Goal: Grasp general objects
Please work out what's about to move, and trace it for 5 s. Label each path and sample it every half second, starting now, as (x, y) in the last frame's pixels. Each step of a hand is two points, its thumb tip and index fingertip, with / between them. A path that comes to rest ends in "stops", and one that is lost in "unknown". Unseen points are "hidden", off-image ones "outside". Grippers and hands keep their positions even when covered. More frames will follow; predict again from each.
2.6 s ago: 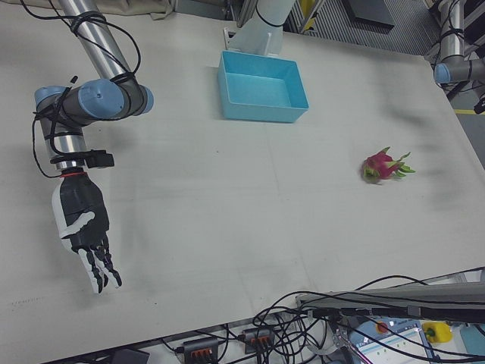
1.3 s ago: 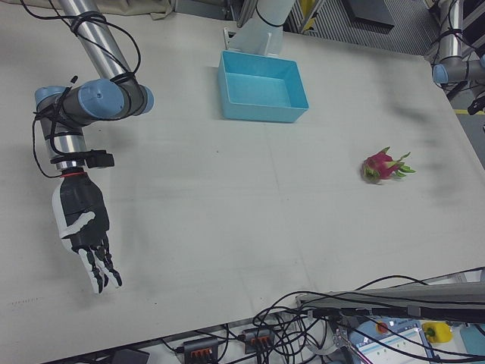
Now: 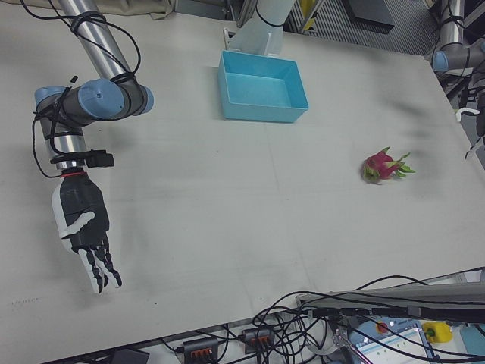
right robot hand: (458, 121)/(466, 157) (436, 126)/(444, 156) (414, 131)/(422, 155) (404, 136)/(410, 160) (395, 141)/(398, 165) (386, 144)/(388, 169) (378, 146)/(377, 174) (377, 149)/(377, 177) (379, 151)/(379, 180) (382, 153)/(378, 180) (385, 149)/(378, 170)

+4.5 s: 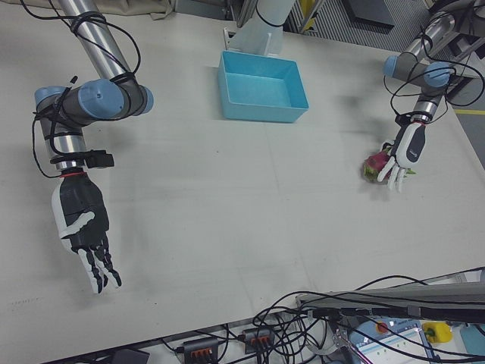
pink dragon fruit: (383, 167) (387, 162) (390, 156) (397, 148) (409, 133) (422, 117) (414, 100) (399, 82) (383, 65) (360, 54) (341, 48)
right robot hand: (382, 153)/(378, 180) (385, 149)/(378, 170) (388, 146)/(378, 160) (395, 138)/(385, 147) (409, 123)/(406, 126) (423, 108)/(427, 105) (417, 91)/(424, 86) (403, 74)/(410, 67) (390, 57)/(397, 47) (367, 48)/(374, 38) (348, 42)/(355, 32)

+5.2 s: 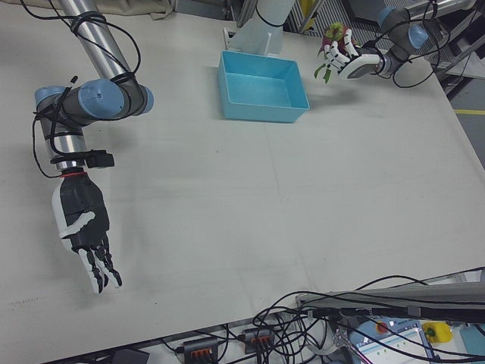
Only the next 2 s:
pink dragon fruit: (335, 45) (324, 40) (313, 34) (296, 38) (252, 91)
right robot hand: (342, 39)/(349, 30) (334, 37)/(333, 28) (326, 34)/(318, 27) (319, 32)/(304, 27) (318, 33)/(297, 37)

